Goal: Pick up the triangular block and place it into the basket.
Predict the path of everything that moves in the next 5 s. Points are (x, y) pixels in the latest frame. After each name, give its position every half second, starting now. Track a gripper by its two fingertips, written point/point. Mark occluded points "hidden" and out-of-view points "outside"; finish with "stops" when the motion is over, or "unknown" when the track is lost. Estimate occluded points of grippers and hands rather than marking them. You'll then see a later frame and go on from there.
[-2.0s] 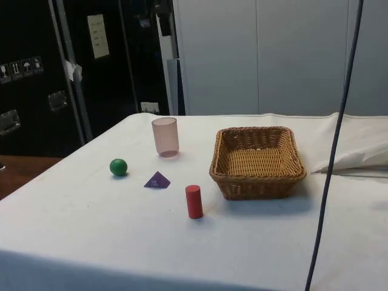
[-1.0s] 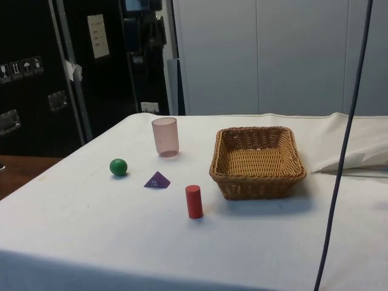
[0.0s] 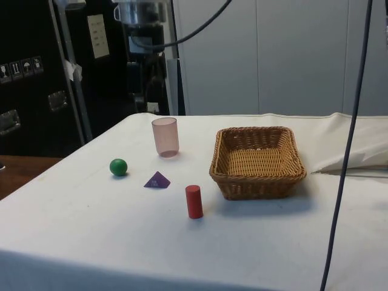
purple triangular block: (158, 181) (158, 181) (158, 181) (158, 181) (158, 181) (158, 181) (158, 181) (158, 181) (157, 182) (152, 168) (147, 150)
robot gripper: (141, 111)/(158, 99) (144, 126)/(160, 113) (147, 138)/(162, 124) (149, 151)/(165, 136) (149, 162)/(164, 145) (148, 173)/(163, 155) (146, 182)/(162, 163) (148, 186)/(163, 167) (153, 183)/(160, 175) (150, 168)/(155, 163) (144, 151)/(150, 145)

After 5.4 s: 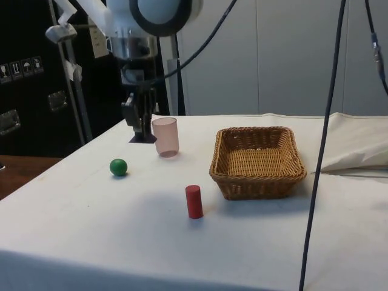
purple triangular block: (143, 136) (151, 120) (162, 107) (181, 108) (200, 108) (218, 110) (241, 124) (251, 143) (253, 150) (252, 147) (250, 142)
robot gripper: (140, 137)/(146, 132) (149, 121)/(154, 116) (161, 108)/(166, 104) (181, 108)/(184, 104) (200, 109)/(202, 105) (218, 110)/(219, 106) (242, 124)/(241, 119) (255, 144)/(253, 139) (256, 152)/(255, 146) (256, 155)/(254, 142) (256, 154)/(254, 138)

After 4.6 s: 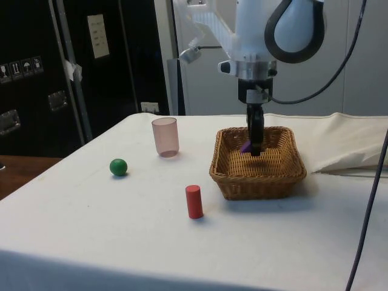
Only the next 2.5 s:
purple triangular block: (252, 147) (250, 141) (252, 155) stops
robot gripper: (256, 155)/(254, 141) (256, 154)/(253, 137) (256, 154)/(253, 137) (251, 141)/(248, 125) (245, 127)/(243, 113) (241, 116)/(239, 104)

